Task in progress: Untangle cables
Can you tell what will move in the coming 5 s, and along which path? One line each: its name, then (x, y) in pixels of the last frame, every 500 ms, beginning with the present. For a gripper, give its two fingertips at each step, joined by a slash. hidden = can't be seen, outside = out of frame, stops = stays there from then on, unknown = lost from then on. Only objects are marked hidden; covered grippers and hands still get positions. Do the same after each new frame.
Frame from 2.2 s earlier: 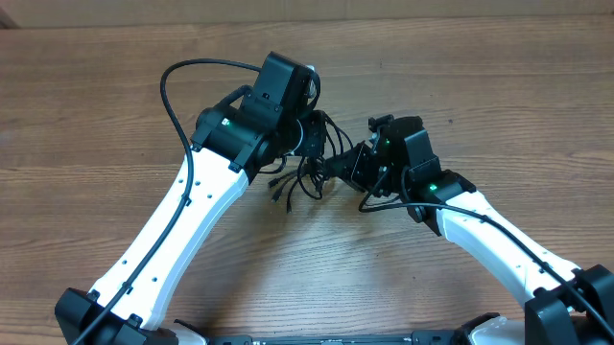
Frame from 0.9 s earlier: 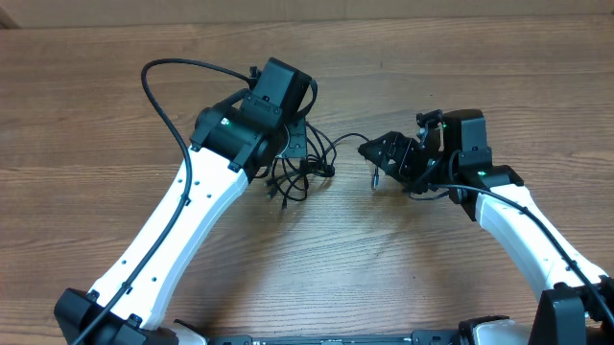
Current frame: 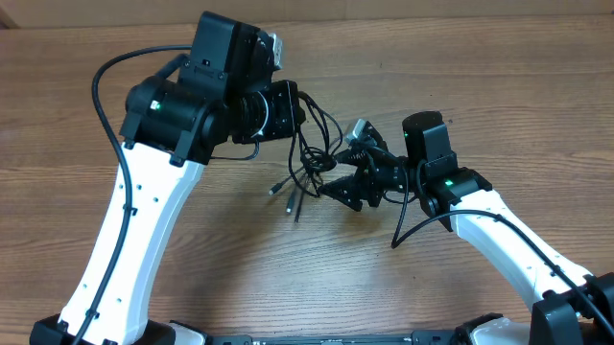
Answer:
tangled black cable bundle: (312, 157) (314, 153) (310, 158) (309, 154) (310, 154) (315, 163) (316, 166) (316, 167) (318, 169) (324, 167) (325, 176)
robot's left gripper: (304, 117)/(304, 117) (316, 114)/(316, 114) (320, 120)/(320, 120) (318, 117)/(319, 117) (321, 119)/(322, 119) (345, 135)/(346, 135) (345, 132)/(346, 132) (350, 134)/(350, 134) (350, 134)/(350, 134) (349, 134)/(350, 134) (299, 122)/(299, 122)
robot's right gripper: (322, 187)/(336, 158) (324, 183)/(337, 156) (333, 164)/(333, 164) (327, 175)/(336, 159) (324, 177)/(334, 156) (324, 171)/(333, 151) (322, 177)/(330, 154) (327, 170)/(327, 170) (320, 175)/(330, 148) (326, 166)/(326, 166) (350, 186)/(350, 186)

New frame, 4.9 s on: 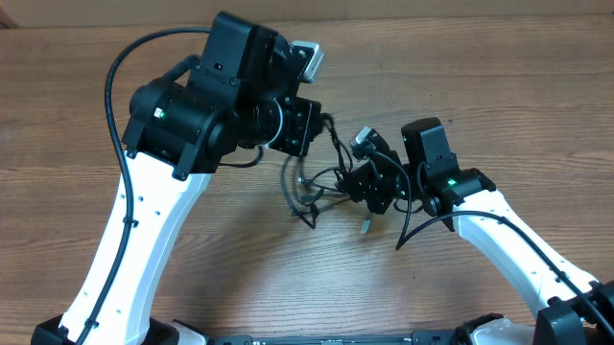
tangled black cable bundle: (324, 176) (328, 174) (316, 160) (312, 155) (315, 157) (319, 160) (326, 155) (327, 155) (328, 159) (327, 164) (318, 166)
robot's left gripper: (322, 127)/(322, 127) (204, 86)/(249, 98) (225, 102)/(276, 120) (260, 127)/(299, 147) (281, 122)/(306, 152) (300, 120)/(321, 149) (312, 136)/(328, 165) (323, 137)/(337, 163) (333, 133)/(340, 149) (335, 141)/(336, 142) (327, 138)/(327, 138)
robot's right gripper: (345, 183)/(345, 183) (354, 192)/(354, 192) (330, 161)/(330, 161) (327, 128)/(327, 128) (336, 121)/(336, 121) (337, 127)/(337, 127) (346, 121)/(346, 121) (346, 121)/(346, 121) (346, 122)/(346, 122) (348, 118)/(345, 123) (350, 124)/(343, 119)

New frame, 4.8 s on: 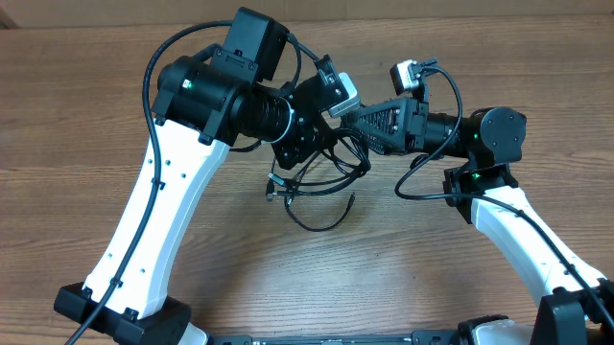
tangled black cable bundle: (323, 169) (310, 162) (296, 156) (301, 158) (302, 161) (304, 166) (309, 174) (315, 194) (323, 213) stops
robot's left gripper: (335, 142)/(335, 143) (290, 117)/(290, 117) (299, 119)/(299, 119) (310, 124)/(310, 124) (308, 124)/(308, 124) (295, 107)/(325, 124) (298, 110)/(319, 123) (288, 125)/(300, 138) (277, 112)/(311, 150) (280, 92)/(318, 129) (280, 92)/(318, 128)
robot's right gripper: (350, 118)/(343, 123) (344, 135)/(342, 125) (343, 136)/(343, 123) (343, 133)/(343, 124) (343, 127)/(343, 127) (343, 130)/(343, 130) (343, 139)/(343, 139) (343, 143)/(342, 137) (340, 162)/(345, 152) (330, 204)/(361, 184) (331, 264)/(366, 234)

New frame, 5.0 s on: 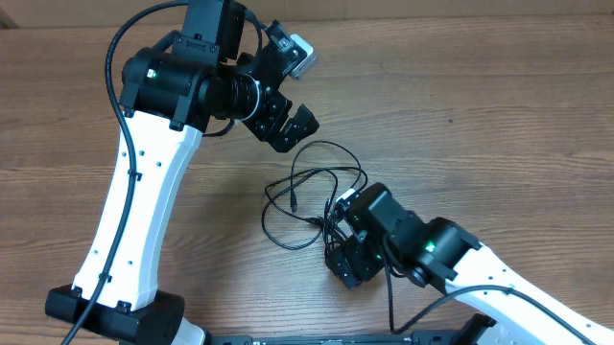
tangled black cable bundle: (323, 211) (323, 210) (323, 208) (326, 195) (333, 173) (345, 144) (350, 134) (348, 138) (346, 138) stops
robot's left gripper: (280, 92)/(318, 128) (280, 92)/(318, 128) (280, 92)/(318, 128) (280, 93)/(317, 129) (276, 95)/(315, 131) (285, 99)/(322, 134) (292, 102)/(325, 141) (308, 104)/(330, 149) (327, 119)/(336, 138) (335, 116)/(343, 137) (341, 127)/(342, 128)
robot's right gripper: (331, 264)/(366, 234) (324, 284)/(362, 258) (338, 269)/(348, 264) (332, 258)/(332, 258) (340, 203)/(340, 203) (357, 134)/(357, 134) (357, 107)/(357, 107) (356, 101)/(356, 101) (355, 102)/(355, 102) (354, 103)/(354, 103) (356, 98)/(352, 110)

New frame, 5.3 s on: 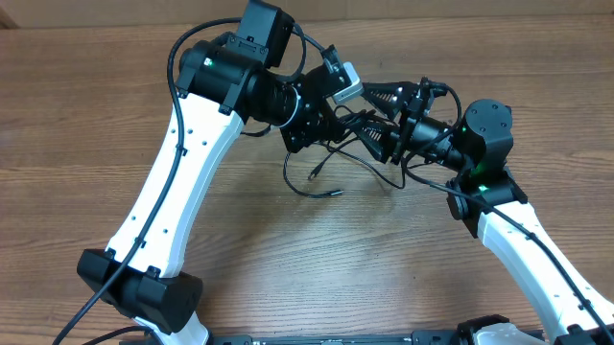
tangled black cable bundle: (341, 141) (327, 140) (326, 144) (325, 147) (325, 150) (328, 155) (330, 156) (328, 154) (327, 152) stops
robot's left gripper: (341, 132)/(341, 132) (309, 123)/(309, 124) (304, 136)/(304, 136) (304, 137)/(304, 137) (316, 140)/(316, 140) (318, 141)/(318, 141) (320, 131)/(320, 131) (318, 118)/(318, 118) (300, 108)/(300, 108) (297, 109)/(297, 109) (293, 109)/(293, 109)
robot's right gripper: (357, 90)/(351, 120) (349, 104)/(354, 121) (339, 147)/(348, 119) (337, 135)/(353, 102) (327, 151)/(336, 111) (329, 132)/(332, 120) (336, 127)/(336, 127) (338, 126)/(338, 126) (349, 115)/(349, 115) (379, 111)/(379, 111) (371, 110)/(403, 104)

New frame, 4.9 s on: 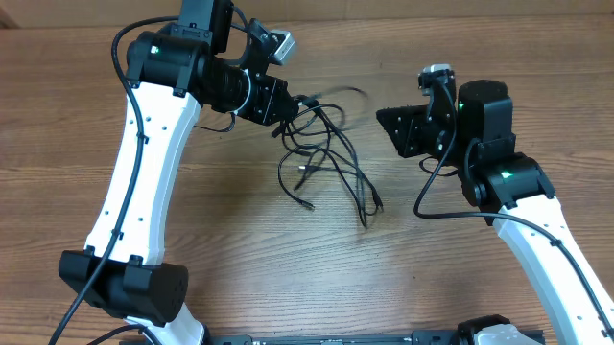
tangled black cable bundle: (323, 150) (322, 152) (330, 157) (332, 161) (333, 159) (334, 160) (336, 163) (339, 167) (339, 167) (335, 161) (332, 156)
robot's left gripper: (294, 109)/(294, 109) (297, 115)/(297, 116) (316, 123)/(316, 123) (321, 126)/(321, 126) (320, 126)/(321, 126) (320, 126)/(321, 126) (326, 130)/(327, 131) (332, 134)/(332, 134) (332, 134)/(332, 134) (328, 128)/(328, 128) (320, 126)/(320, 126)
robot's right gripper: (380, 114)/(391, 112) (351, 131)/(380, 97) (340, 161)/(348, 127) (356, 132)/(356, 132) (395, 112)/(424, 103) (371, 136)/(395, 104) (344, 155)/(352, 121) (346, 141)/(351, 123) (349, 133)/(349, 133) (364, 120)/(364, 120) (390, 112)/(402, 105)

